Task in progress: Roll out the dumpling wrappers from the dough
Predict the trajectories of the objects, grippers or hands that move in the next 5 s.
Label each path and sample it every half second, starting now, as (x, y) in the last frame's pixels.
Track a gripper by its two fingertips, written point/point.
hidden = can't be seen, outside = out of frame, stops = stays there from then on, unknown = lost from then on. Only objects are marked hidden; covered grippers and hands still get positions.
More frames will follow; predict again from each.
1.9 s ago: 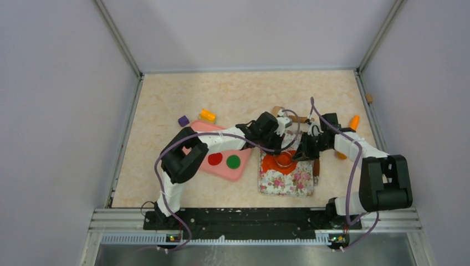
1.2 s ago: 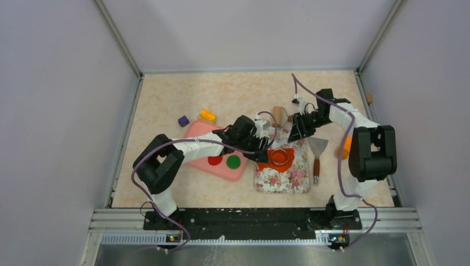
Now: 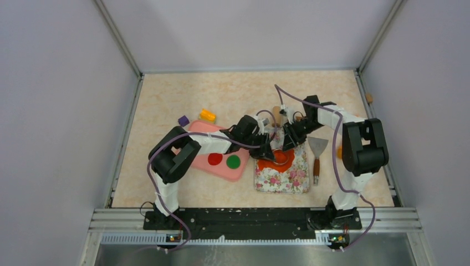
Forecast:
robot's left gripper: (272, 160)/(275, 160) (274, 158)/(274, 158) (275, 159)/(275, 159) (274, 160)/(274, 160) (274, 160)/(274, 160) (273, 160)/(273, 160) (274, 159)/(274, 159) (274, 156)/(274, 156) (270, 152)/(271, 152) (258, 147)/(263, 147) (257, 144)/(262, 143)
robot's right gripper: (282, 151)/(285, 149) (285, 154)/(285, 154) (286, 155)/(287, 155) (286, 156)/(287, 155) (286, 156)/(286, 155) (285, 156)/(286, 155) (286, 156)/(286, 156) (286, 156)/(286, 156) (283, 157)/(287, 153) (287, 156)/(290, 149) (287, 163)/(286, 155)

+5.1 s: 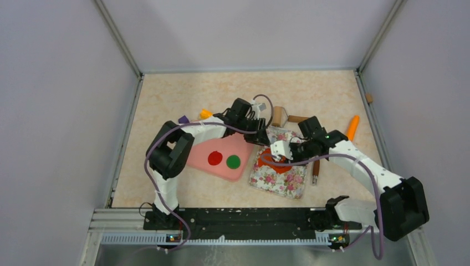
robot's left gripper: (265, 144)/(270, 144) (274, 147)/(277, 148) (277, 147)/(280, 148) (277, 150)/(279, 150) (277, 152)/(277, 152) (278, 151)/(278, 151) (280, 150)/(280, 150) (278, 153)/(278, 153) (275, 153)/(276, 154) (251, 123)/(255, 124) (237, 117)/(241, 118)
robot's right gripper: (288, 164)/(286, 157) (283, 167)/(280, 162) (283, 169)/(280, 163) (281, 167)/(281, 165) (281, 166)/(281, 166) (280, 167)/(280, 166) (279, 167)/(279, 166) (280, 168)/(280, 168) (282, 169)/(281, 168) (282, 169)/(281, 168) (281, 161)/(281, 160)

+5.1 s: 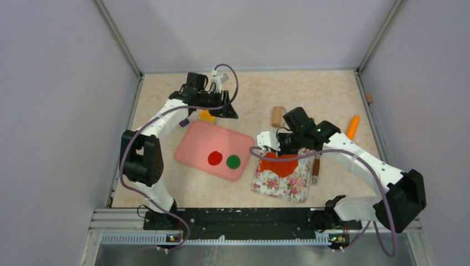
floral tray: (284, 166) (284, 166) (284, 166) (284, 166) (284, 166) (284, 166) (284, 166) (284, 166) (282, 166) (277, 165) (274, 161)
orange dough sheet: (279, 164) (279, 164) (279, 164) (279, 164) (279, 164) (279, 164) (279, 164) (279, 164) (277, 164) (273, 163) (269, 161)
robot's left gripper: (233, 116)/(238, 116) (224, 119)/(231, 120) (222, 122)/(229, 124) (221, 125)/(229, 127) (221, 128)/(229, 130) (226, 136)/(234, 136) (243, 143)/(251, 143) (256, 145)/(262, 146) (262, 138)/(266, 139) (257, 137)/(257, 137) (247, 137)/(247, 137)
robot's right gripper: (278, 150)/(278, 150) (291, 132)/(291, 131) (312, 125)/(313, 124) (321, 129)/(321, 128) (315, 133)/(323, 126) (278, 162)/(282, 144) (279, 155)/(288, 142) (286, 145)/(300, 142) (288, 146)/(301, 144) (284, 157)/(295, 154) (276, 166)/(287, 150)

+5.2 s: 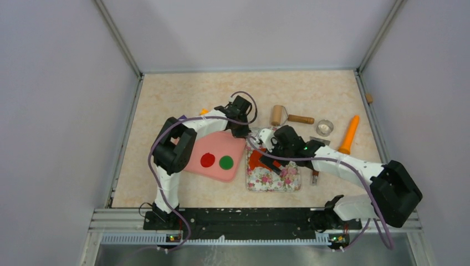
robot's right gripper: (270, 166)/(280, 148) (267, 168)/(277, 150) (266, 166)/(277, 148) (270, 165)/(280, 147) (275, 163)/(286, 147) (271, 162)/(284, 148) (269, 167)/(283, 153) (272, 163)/(284, 151) (276, 161)/(286, 150) (282, 159)/(293, 148) (277, 146)/(288, 136)

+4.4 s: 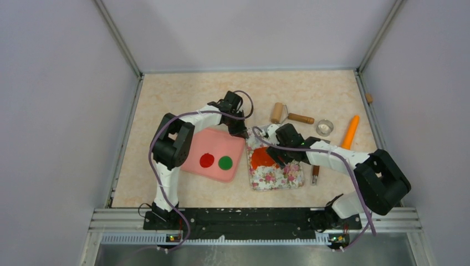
robot's right gripper: (279, 161)/(290, 150) (280, 149)/(291, 138) (277, 160)/(286, 147) (274, 168)/(282, 154) (278, 162)/(283, 153) (283, 155)/(284, 153) (278, 140)/(279, 140) (262, 129)/(262, 128) (255, 145)/(255, 145) (253, 151)/(253, 150) (261, 152)/(261, 151)

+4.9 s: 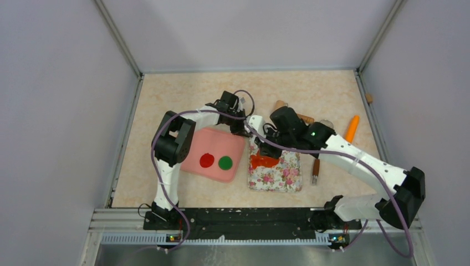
orange dough sheet: (264, 158) (265, 166) (265, 174) (265, 174) (265, 174) (265, 174) (266, 175) (270, 177) (278, 178) stops
robot's right gripper: (259, 153)/(260, 153) (270, 152)/(270, 152) (279, 153)/(279, 153) (265, 171)/(265, 160) (256, 173)/(254, 161) (254, 172)/(253, 164) (258, 175)/(258, 173) (270, 175)/(269, 173) (285, 171)/(285, 170) (284, 175)/(284, 173) (284, 180)/(284, 171)

